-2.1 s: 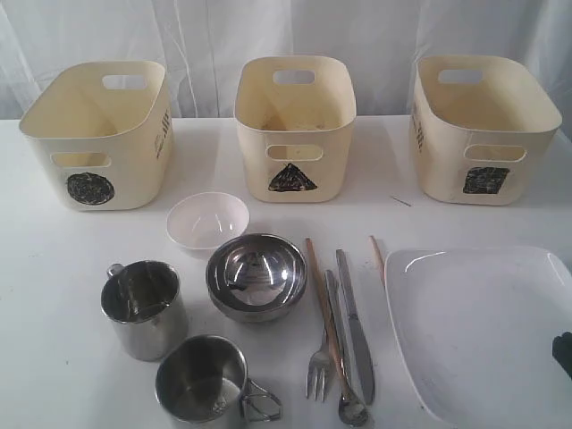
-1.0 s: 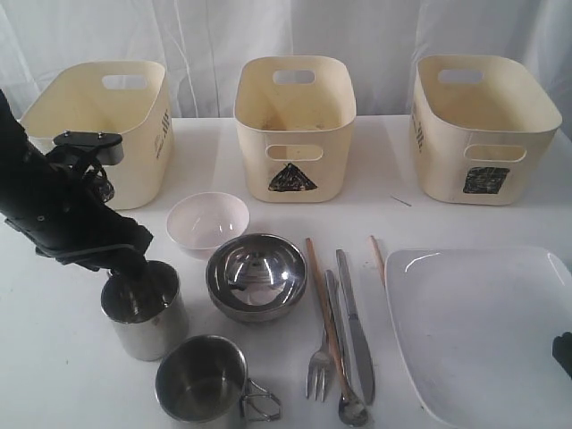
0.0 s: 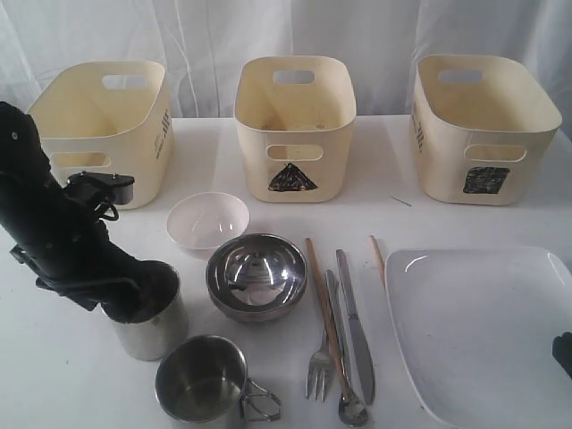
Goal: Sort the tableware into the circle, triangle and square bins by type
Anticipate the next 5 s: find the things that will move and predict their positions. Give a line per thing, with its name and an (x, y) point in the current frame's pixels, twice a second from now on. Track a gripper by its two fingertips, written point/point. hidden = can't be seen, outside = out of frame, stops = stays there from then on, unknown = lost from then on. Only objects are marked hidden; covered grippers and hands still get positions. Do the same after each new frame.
steel mug: (144, 310) (109, 269) (82, 148) (82, 101) (88, 127) (93, 147) stops
small white bowl: (207, 223) (207, 223) (207, 223) (207, 223) (207, 223) (207, 223) (208, 223) (208, 223) (179, 166) (142, 94) (97, 69)
robot's left gripper: (125, 248)/(170, 254) (116, 251)/(123, 254) outside (88, 46)/(115, 47) (77, 42)/(108, 45) (126, 134)/(164, 137) (178, 148)/(219, 147) (191, 164)/(229, 163) (206, 159)/(213, 159) (147, 50)/(156, 51) outside

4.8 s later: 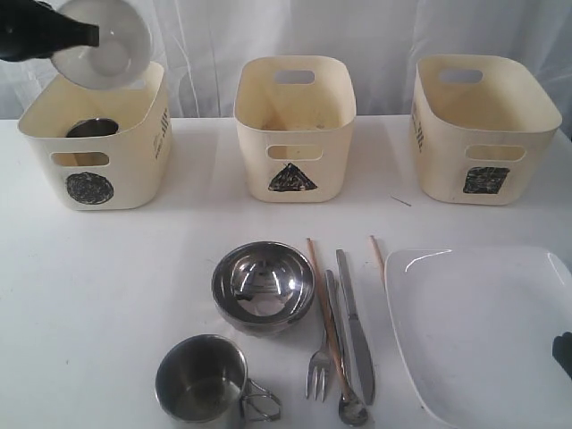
steel mug: (93, 147) (93, 147) hidden hidden hidden hidden (88, 144) (91, 138) (94, 131) stops
small white bowl: (102, 43) (92, 95) hidden hidden hidden hidden hidden (107, 150) hidden hidden hidden
steel bowl: (263, 287) (263, 287) (263, 287) (263, 287) (263, 287) (260, 287) (207, 201) (120, 104) (103, 143) stops
robot's left gripper: outside (70, 39)/(81, 38) (85, 47)/(111, 51) (197, 114)/(238, 133) (232, 179)/(274, 196) (246, 210)/(281, 224) (222, 120)/(231, 123) outside (27, 35)/(55, 35) (136, 217)/(163, 234) (155, 252)/(193, 277)

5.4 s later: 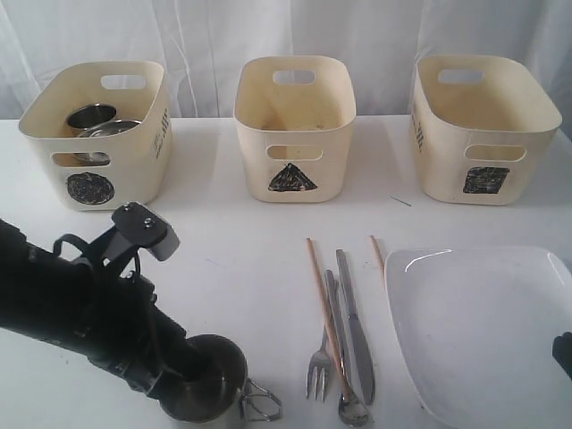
steel mug with wire handle: (206, 390) (203, 307) (113, 98) hidden hidden (122, 121) stops
robot's left gripper: (189, 282)/(224, 310) (196, 238)/(204, 243) (77, 33)/(88, 34) outside (219, 128)/(226, 131) (275, 175)/(279, 178) (72, 76)/(77, 80) (69, 112)/(73, 117) outside outside outside

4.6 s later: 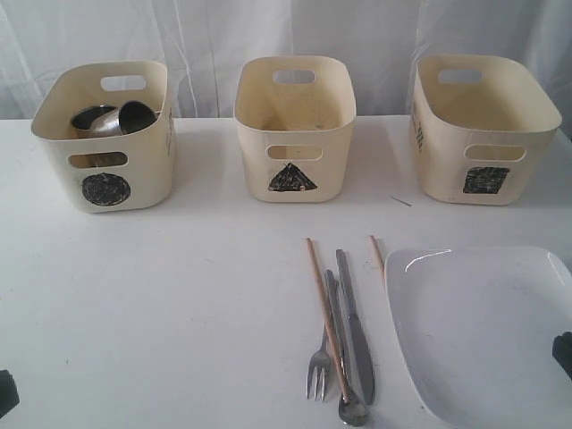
steel spoon: (343, 353) (343, 353) (343, 353) (343, 353) (343, 353) (343, 353) (343, 353) (343, 353) (343, 353) (343, 353) (371, 346)
steel table knife: (356, 328) (356, 328) (356, 328) (356, 328) (356, 328) (356, 328) (356, 328) (356, 328) (356, 328) (356, 328) (370, 324)
robot's right gripper: (558, 348)/(558, 348) (558, 348)/(558, 348) (558, 348)/(558, 348) (558, 348)/(558, 348) (559, 348)/(559, 348) outside (567, 285)/(567, 285) (295, 234)/(336, 217) (277, 245)/(313, 232) (287, 270)/(322, 257) (298, 264)/(303, 263)

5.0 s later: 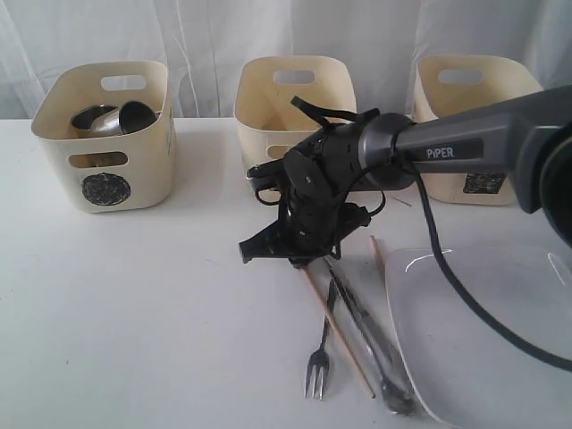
wooden chopstick: (331, 319) (323, 324) (325, 224) (326, 124) (336, 62) (288, 89) (284, 128) (299, 147) stops
wooden chopstick: (395, 311) (379, 315) (379, 315) (379, 315) (379, 315) (379, 315) (379, 315) (379, 315) (379, 315) (372, 319) (363, 273)
steel fork: (324, 341) (325, 342) (325, 342) (325, 342) (325, 342) (325, 342) (325, 342) (325, 342) (325, 342) (330, 345) (335, 347)
steel table knife: (370, 324) (370, 324) (370, 324) (370, 324) (370, 324) (370, 324) (370, 324) (370, 324) (370, 324) (363, 326) (358, 328)
robot's right gripper: (298, 264)/(303, 263) (285, 247)/(290, 246) (347, 6)/(351, 9) (342, 4)/(346, 5) outside (340, 24)/(360, 30) (345, 235)/(368, 217) (343, 267)/(366, 249) (346, 283)/(367, 265) (351, 283)/(358, 278) (317, 256)/(322, 255)

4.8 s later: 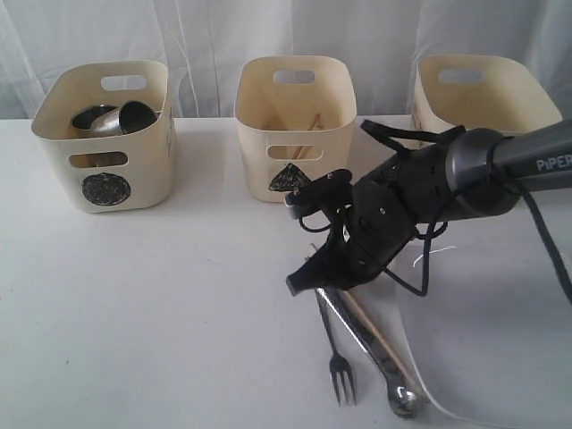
wooden chopstick: (368, 322) (354, 200) (337, 124) (316, 77) (299, 140) (305, 149) stops
steel fork: (333, 347) (338, 346) (341, 346) (341, 346) (341, 346) (341, 346) (341, 346) (341, 346) (339, 347) (329, 345) (315, 348)
steel spoon: (366, 349) (361, 352) (359, 353) (359, 353) (359, 353) (359, 353) (359, 353) (359, 353) (354, 356) (344, 357) (341, 297)
robot's right gripper: (334, 281)/(338, 279) (317, 190)/(322, 190) (387, 18)/(391, 21) (339, 21)/(349, 28) (344, 109)/(361, 107) (343, 255)/(359, 246) (333, 302)/(349, 291) (324, 328)/(340, 318) (323, 343)/(347, 325) (319, 339)/(324, 335) (304, 272)/(310, 271)

